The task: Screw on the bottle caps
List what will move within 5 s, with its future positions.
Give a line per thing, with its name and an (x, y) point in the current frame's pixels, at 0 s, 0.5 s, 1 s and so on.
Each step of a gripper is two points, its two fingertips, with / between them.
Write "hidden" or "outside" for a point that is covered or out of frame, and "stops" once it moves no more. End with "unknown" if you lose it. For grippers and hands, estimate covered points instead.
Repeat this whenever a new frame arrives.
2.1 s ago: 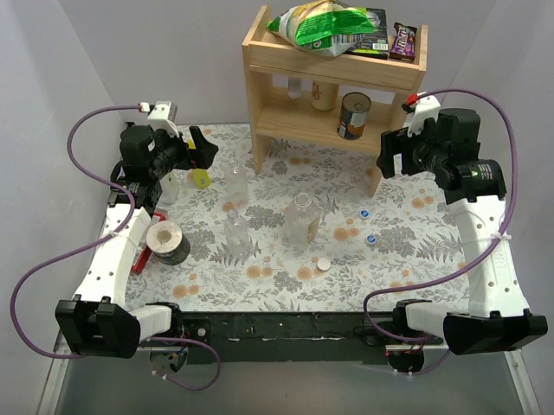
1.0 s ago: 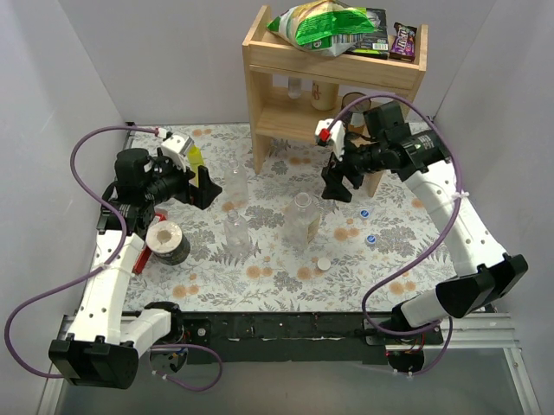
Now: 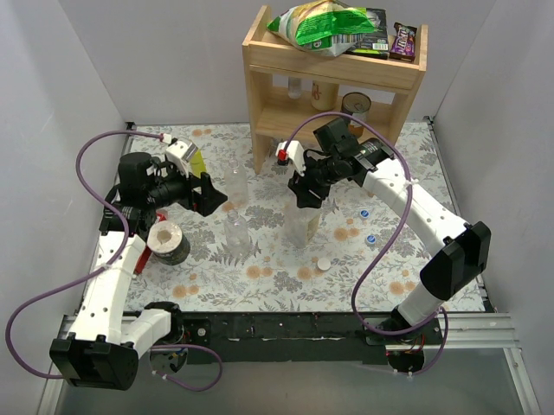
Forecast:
large clear bottle with yellow label: (302, 221) (301, 217) (295, 202) (298, 207) (304, 195) (310, 172) (311, 149) (309, 154) (308, 155) (306, 155) (297, 153)
robot's left gripper: (204, 182)/(227, 196) (229, 187)/(246, 205) (269, 191)/(276, 220) (287, 193)/(289, 228) (264, 182)/(280, 212) (272, 184)/(293, 212) (283, 167)/(310, 191) (280, 158)/(308, 180) (285, 160)/(307, 179) (291, 159)/(307, 172) (277, 159)/(294, 174)
robot's right gripper: (298, 205)/(302, 190) (299, 203)/(301, 191) (307, 200)/(305, 183) (308, 210)/(303, 193) (311, 195)/(314, 180) (321, 149)/(335, 146) (325, 130)/(338, 135) (321, 135)/(334, 140) (320, 137)/(333, 141) (320, 137)/(333, 140) (313, 144)/(338, 143)

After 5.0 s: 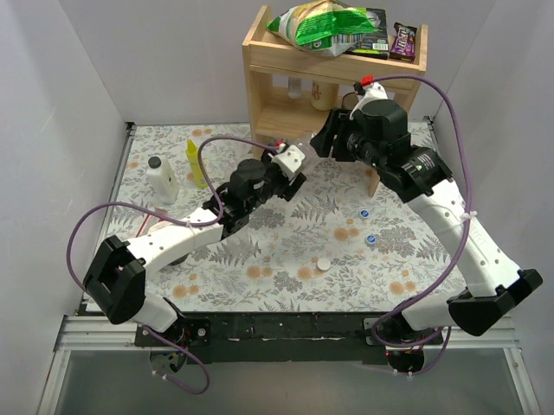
large clear bottle with yellow label: (298, 153) (288, 150) (269, 133) (255, 131) (250, 132) (250, 135) (250, 138) (253, 141) (273, 163) (306, 207) (306, 247)
white bottle cap: (324, 264) (324, 264) (324, 264) (324, 264) hidden hidden hidden hidden hidden (345, 201) (343, 215)
robot's left gripper: (284, 159)/(301, 174) (275, 163)/(289, 176) (262, 139)/(277, 155) (247, 138)/(263, 154) (241, 139)/(258, 155) (241, 142)/(258, 157) (242, 146)/(258, 161) (243, 147)/(259, 162) (264, 159)/(274, 176) (297, 213)/(301, 231) (295, 247)/(295, 269)
robot's right gripper: (313, 140)/(333, 141) (351, 152)/(377, 133) (346, 246)/(355, 220) (336, 280)/(330, 252) (328, 280)/(321, 258) (325, 276)/(321, 257) (324, 273)/(320, 257) (324, 271)/(321, 260) (325, 238)/(324, 224) (343, 206)/(346, 189) (342, 222)/(342, 205)

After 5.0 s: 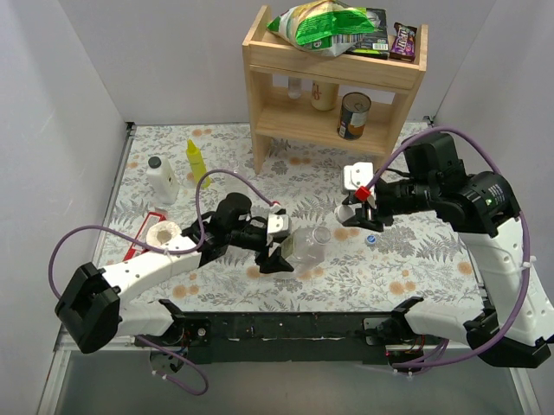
white bottle cap: (344, 214) (337, 233) (332, 235) (328, 238) (326, 237) hidden hidden hidden hidden hidden (319, 230)
robot's right gripper: (342, 222)/(342, 205) (337, 242)/(333, 226) (330, 246)/(326, 230) (328, 246)/(322, 231) (328, 243)/(323, 228) (320, 240)/(318, 226) (317, 236)/(319, 222) (316, 233)/(319, 220) (314, 236)/(319, 211) (329, 241)/(332, 204) (317, 245)/(310, 210)

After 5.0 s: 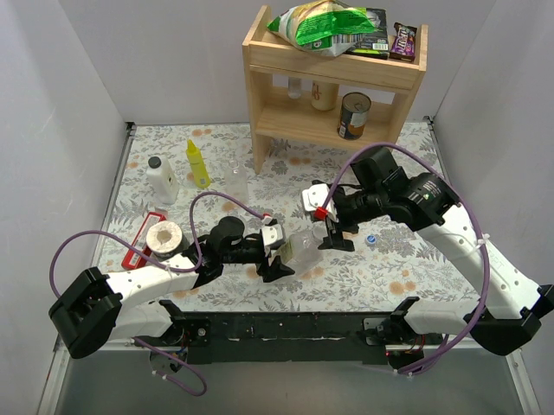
large clear bottle with yellow label: (302, 248) (303, 247) (301, 244) (300, 243) (298, 241) (294, 241) (293, 240) (293, 242) (294, 240) (296, 237) (299, 240)
white bottle cap: (319, 230) (321, 231) (320, 229) (320, 227) (319, 223) (315, 220) (314, 220) (314, 221) hidden hidden (319, 224)
robot's left gripper: (291, 250)/(295, 271) (291, 247)/(296, 268) (290, 241)/(295, 262) (289, 240)/(294, 260) (288, 238)/(293, 258) (287, 237)/(292, 258) (286, 236)/(292, 258) (286, 237)/(291, 259) (286, 238)/(291, 260) (283, 234)/(291, 254) (285, 242)/(292, 262)
robot's right gripper: (317, 247)/(310, 211) (321, 254)/(313, 220) (323, 253)/(316, 220) (323, 250)/(321, 219) (316, 240)/(315, 207) (317, 232)/(319, 198) (311, 231)/(312, 205) (313, 232)/(312, 215) (314, 232)/(314, 217) (310, 221)/(315, 210) (322, 206)/(330, 179)

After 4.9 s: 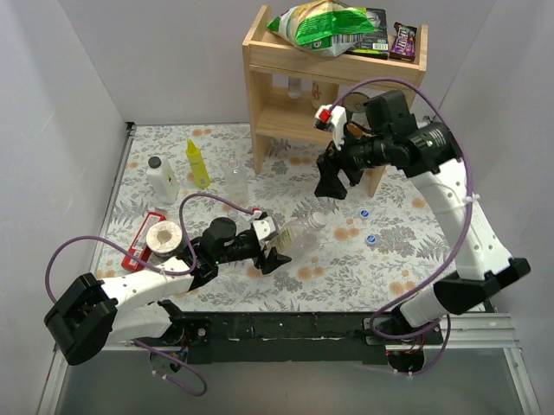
large clear bottle with yellow label: (298, 237) (303, 251) (303, 250) (304, 249) (304, 249) (304, 241) (305, 218) (307, 224) stops
white bottle cap: (318, 220) (326, 238) (328, 241) (329, 242) (329, 243) (328, 243) hidden (337, 210) (340, 207) stops
robot's left gripper: (284, 238)/(292, 258) (290, 247)/(293, 269) (291, 246)/(293, 269) (293, 244)/(294, 267) (293, 243)/(294, 266) (288, 239)/(293, 261) (291, 211)/(301, 230) (292, 226)/(302, 245) (294, 224)/(302, 245) stops
robot's right gripper: (315, 194)/(326, 171) (342, 234)/(337, 203) (342, 254)/(329, 225) (338, 253)/(325, 229) (335, 253)/(324, 235) (325, 242)/(320, 228) (318, 230)/(318, 230) (320, 196)/(323, 185) (333, 197)/(338, 185) (333, 209)/(337, 196) (332, 208)/(336, 197)

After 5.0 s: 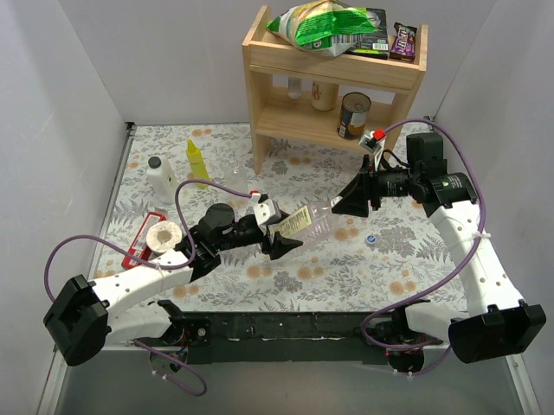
large clear bottle with yellow label: (308, 224) (310, 221) (323, 208) (321, 208) (314, 208) (316, 211) (320, 209) (344, 199) (395, 203) (419, 201) (418, 203)
white bottle cap: (338, 204) (338, 205) hidden hidden (339, 181) (341, 183) (345, 181) (354, 166) hidden hidden hidden
robot's left gripper: (295, 220)/(303, 242) (297, 221)/(305, 242) (308, 207)/(324, 224) (302, 211)/(316, 228) (301, 209)/(313, 228) (301, 210)/(313, 229) (301, 210)/(316, 235) (297, 218)/(312, 247) stops
robot's right gripper: (332, 208)/(336, 197) (331, 205)/(335, 199) (340, 175)/(349, 172) (337, 178)/(347, 174) (341, 174)/(351, 166) (338, 184)/(344, 180) (339, 188)/(345, 183) (358, 165)/(366, 155) (414, 181)/(425, 172) (429, 177)/(440, 171) (427, 181)/(438, 175)

